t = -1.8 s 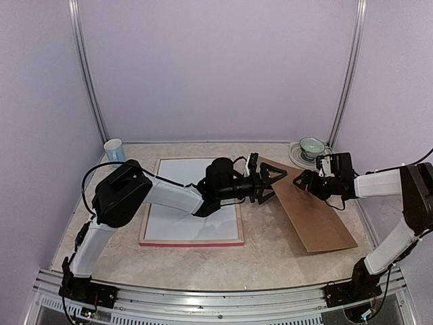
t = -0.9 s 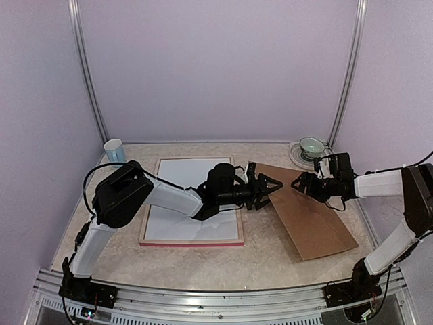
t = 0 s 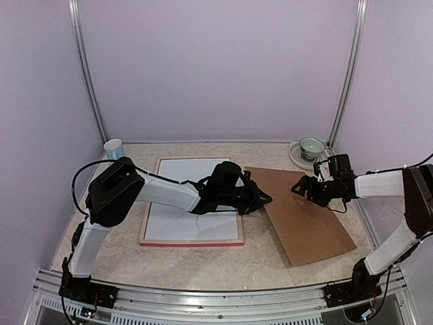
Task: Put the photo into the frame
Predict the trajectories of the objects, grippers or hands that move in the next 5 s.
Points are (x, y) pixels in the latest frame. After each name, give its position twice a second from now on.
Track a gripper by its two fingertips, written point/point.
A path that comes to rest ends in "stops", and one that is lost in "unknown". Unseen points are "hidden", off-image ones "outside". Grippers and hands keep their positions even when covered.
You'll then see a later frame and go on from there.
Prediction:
brown backing board: (300, 208) (297, 205) (284, 192) (279, 191) (272, 189) (267, 186) (265, 183) (266, 182) (268, 182) (270, 182) (274, 183)
robot's left gripper: (269, 201)/(271, 199) (267, 194)/(267, 194) (255, 177)/(256, 176) (251, 175)/(252, 174) (249, 168)/(253, 160) (248, 162)/(256, 146) (253, 151)/(261, 133) (260, 155)/(267, 136) (261, 158)/(269, 136) (264, 160)/(272, 138) (272, 161)/(281, 140)
robot's right gripper: (292, 189)/(307, 198) (296, 190)/(312, 199) (304, 192)/(319, 203) (295, 191)/(311, 202) (283, 194)/(299, 204) (274, 193)/(290, 202) (265, 190)/(281, 199) (262, 182)/(278, 192) (265, 156)/(279, 169) (268, 139)/(283, 152) (280, 132)/(295, 147)

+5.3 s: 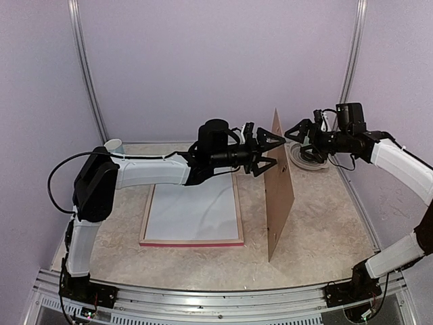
brown backing board: (278, 183) (281, 184) (293, 187) (292, 193) (290, 188) (288, 180) (286, 172) (280, 166) (277, 162) (276, 162) (274, 163)
wooden picture frame with red edge: (193, 199) (193, 199) (193, 199) (193, 199) (193, 199) (193, 199) (193, 199) (193, 199) (194, 199) (199, 200) (211, 201)
robot's left gripper: (276, 162)/(285, 142) (277, 167)/(285, 147) (275, 176)/(285, 156) (269, 180)/(279, 161) (268, 179)/(278, 160) (249, 163)/(261, 145) (187, 141)/(201, 125) (152, 155)/(166, 140) (148, 175)/(164, 162) (155, 184)/(170, 173) (166, 187)/(177, 179)
robot's right gripper: (286, 134)/(301, 150) (290, 134)/(298, 153) (292, 131)/(300, 151) (297, 152)/(303, 160) (302, 169)/(302, 169) (308, 159)/(308, 159) (313, 142)/(314, 142) (310, 140)/(310, 141) stops

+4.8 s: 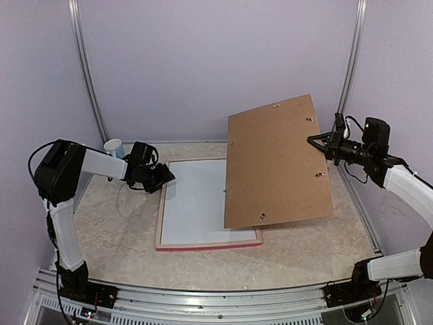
brown backing board: (275, 162) (273, 165) (273, 167) (272, 169) (270, 174) (266, 179) (254, 190) (244, 187) stops
wooden picture frame with red edge: (206, 200) (220, 202) (222, 201) (227, 201) stops
robot's left gripper: (163, 186)/(174, 178) (173, 189)/(181, 184) (177, 187)/(182, 184) (183, 186)/(188, 184) (187, 184)/(191, 182) (183, 183)/(193, 180) (180, 171)/(193, 167) (172, 182)/(186, 180) (179, 193)/(194, 193) (180, 197)/(195, 198) (179, 199)/(194, 199)
robot's right gripper: (309, 139)/(309, 139) (308, 141)/(308, 141) (307, 143)/(307, 143) (306, 145)/(306, 145) (303, 150)/(303, 150) (301, 154)/(301, 154) (284, 166)/(284, 166) (276, 169)/(276, 169) (275, 167)/(275, 167) stops

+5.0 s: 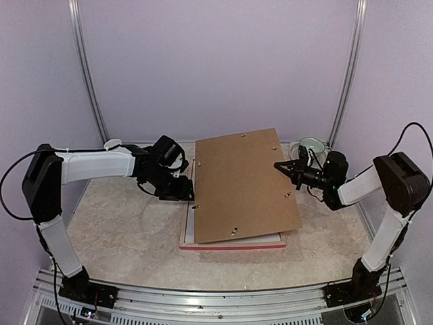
brown backing board: (244, 185) (243, 183) (243, 182) (243, 181) (242, 187) (240, 193) (239, 194) (238, 194) (236, 194) (234, 195) (232, 195)
robot's left gripper: (179, 199)/(194, 199) (180, 203)/(195, 203) (179, 201)/(193, 202) (182, 206)/(196, 207) (177, 195)/(191, 194) (155, 180)/(176, 174) (156, 184)/(176, 178) (157, 184)/(177, 177) (158, 186)/(177, 178) stops
robot's right gripper: (275, 165)/(275, 165) (274, 164)/(274, 164) (274, 164)/(274, 164) (274, 163)/(274, 163) (273, 164)/(273, 165) (271, 175)/(271, 175) (270, 176)/(270, 176) (269, 176)/(269, 176) (267, 176)/(267, 177) (264, 178)/(264, 178) (262, 179)/(262, 179)

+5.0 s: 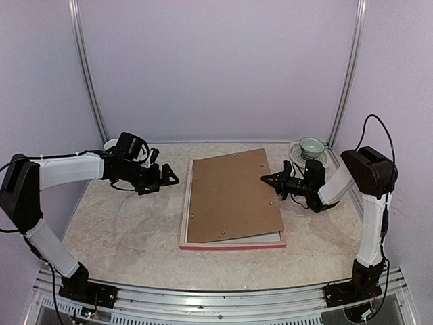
robot's left gripper: (159, 189)/(178, 181) (159, 189)/(178, 181) (159, 189)/(178, 181) (159, 190)/(179, 182) (160, 190)/(179, 182) (160, 190)/(179, 182) (161, 191)/(179, 182) (162, 196)/(182, 189) (166, 210)/(188, 207) (168, 215)/(187, 214) (170, 214)/(188, 214)
robot's right gripper: (262, 179)/(262, 179) (260, 180)/(260, 181) (258, 179)/(260, 184) (254, 175)/(261, 183) (251, 178)/(261, 185) (253, 179)/(268, 185) (255, 178)/(272, 183) (261, 180)/(279, 182) (262, 193)/(279, 192) (264, 201)/(279, 199) (264, 200)/(278, 198)

